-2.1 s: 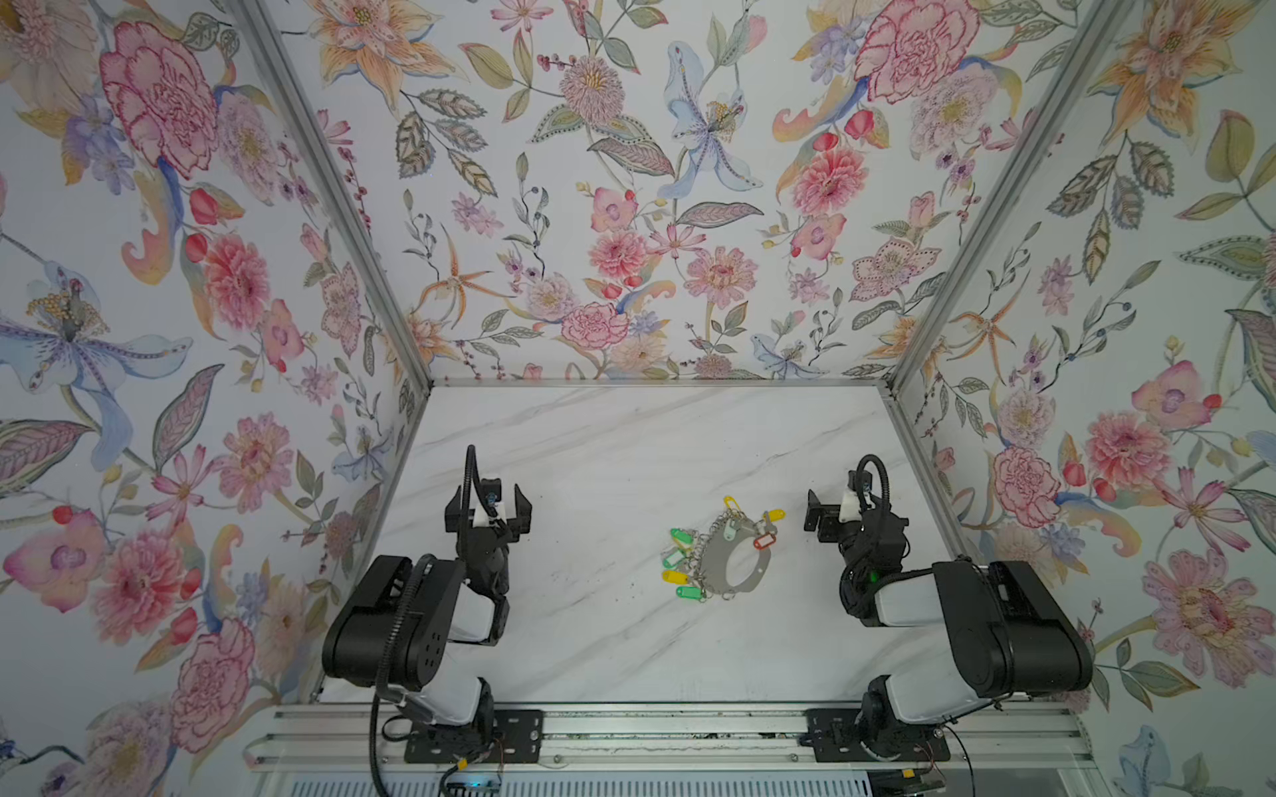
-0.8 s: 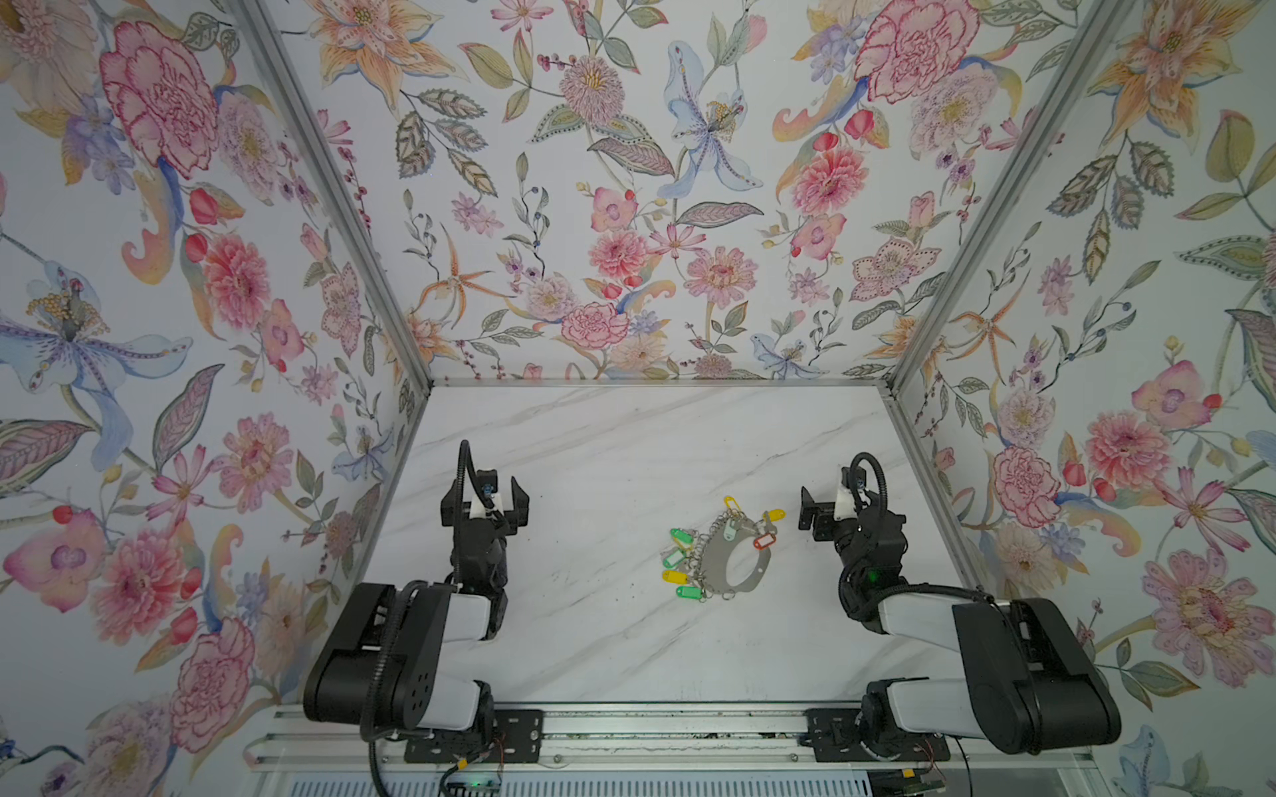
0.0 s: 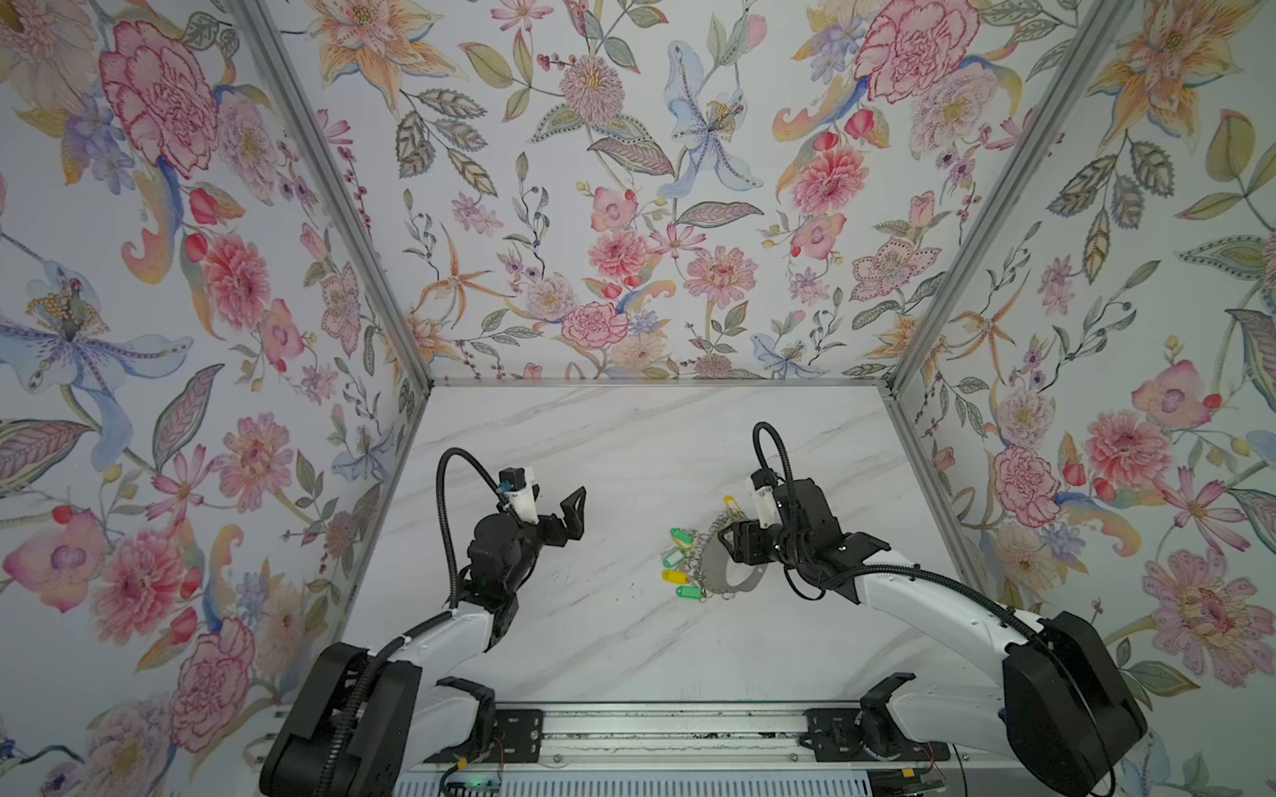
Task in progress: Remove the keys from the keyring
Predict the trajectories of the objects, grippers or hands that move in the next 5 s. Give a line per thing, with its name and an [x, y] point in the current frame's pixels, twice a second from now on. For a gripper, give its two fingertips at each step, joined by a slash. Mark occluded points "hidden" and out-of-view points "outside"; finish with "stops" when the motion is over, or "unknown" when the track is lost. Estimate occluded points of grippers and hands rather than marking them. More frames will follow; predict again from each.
robot's left gripper: [539, 488]/[583, 490] [552, 501]/[594, 507] [557, 507]/[598, 513] [561, 509]/[601, 514] stops
robot's right gripper: [721, 533]/[748, 529] [701, 589]/[723, 581] [693, 588]/[710, 580] [685, 582]/[700, 574] [684, 588]/[697, 580] [695, 589]/[706, 581] [704, 584]/[716, 578] [694, 587]/[705, 582] [701, 588]/[709, 584] stops

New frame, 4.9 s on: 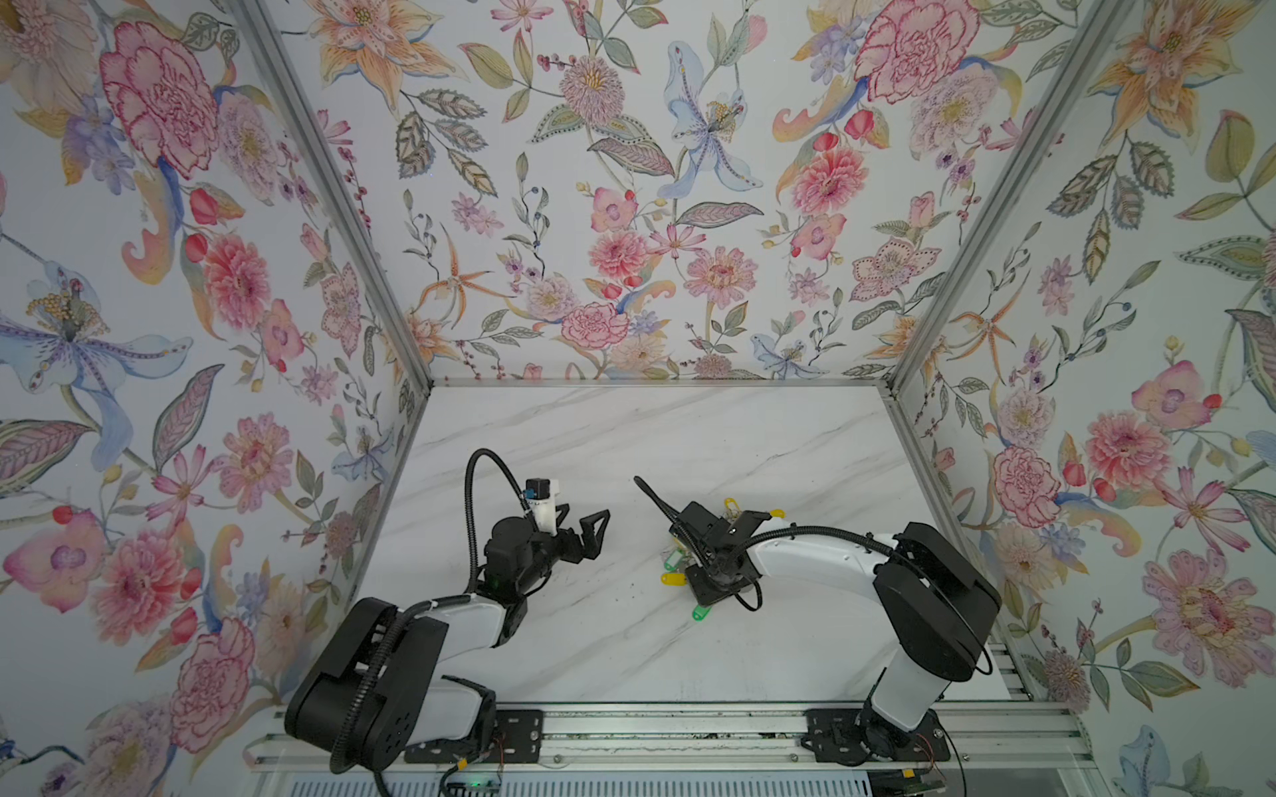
robot's left gripper: [570, 507]/[608, 513] [570, 507]/[608, 513] [570, 507]/[608, 513] [575, 504]/[610, 511] [581, 500]/[616, 511] [584, 501]/[619, 514] [603, 534]/[628, 544] [647, 563]/[665, 578] [683, 561]/[696, 580] [689, 563]/[700, 580] [696, 555]/[708, 573]
robot's right gripper: [706, 589]/[709, 588] [704, 585]/[705, 585] [702, 576]/[702, 576] [700, 568]/[701, 568] [702, 573]/[702, 573] [705, 583]/[705, 583] [708, 574]/[708, 574] [700, 562]/[700, 562] [699, 558]/[699, 558] stops

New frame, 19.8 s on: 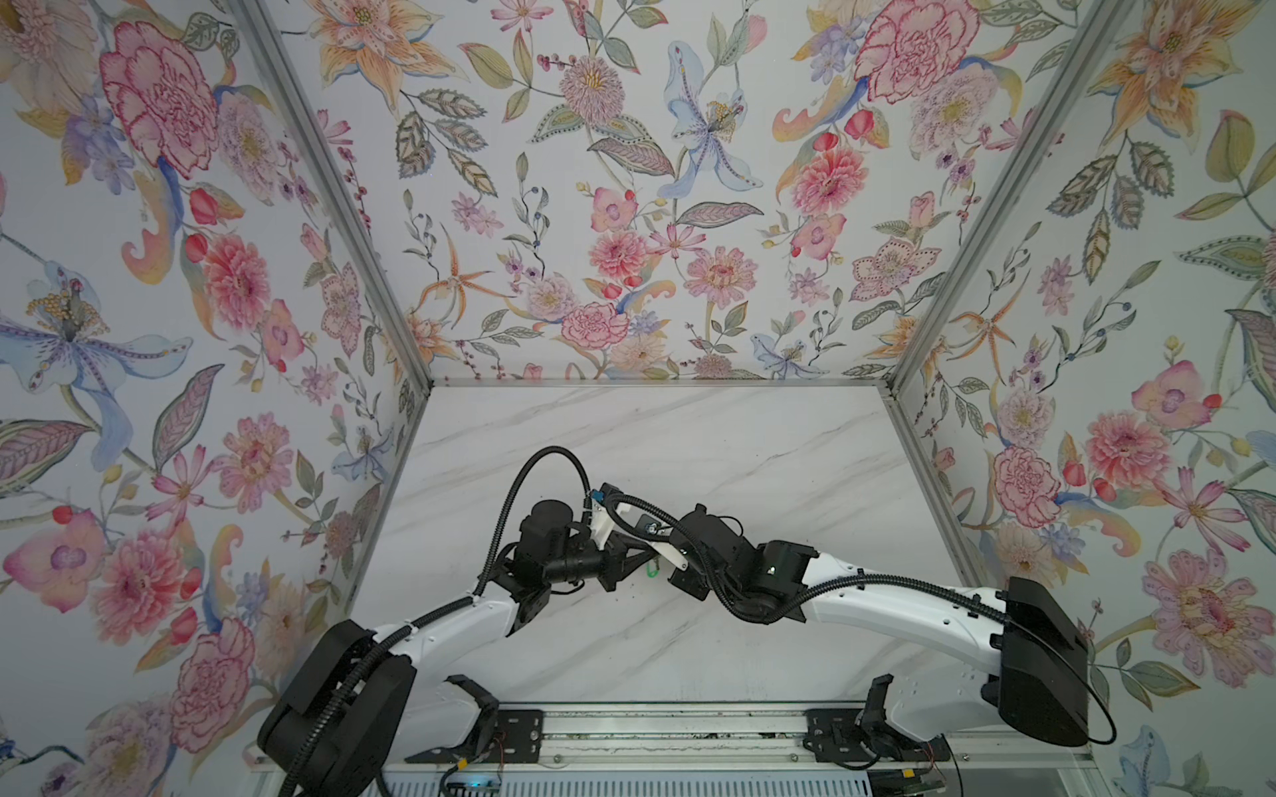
robot's right gripper: [673, 545]/[674, 543] [673, 551]/[674, 549] [681, 542]/[682, 540] [681, 543]/[683, 540] [682, 546]/[683, 544] [680, 551]/[683, 545] [680, 550]/[689, 536] [681, 582]/[692, 571] [663, 592]/[674, 578] [653, 584]/[665, 569] [665, 568]/[677, 554]

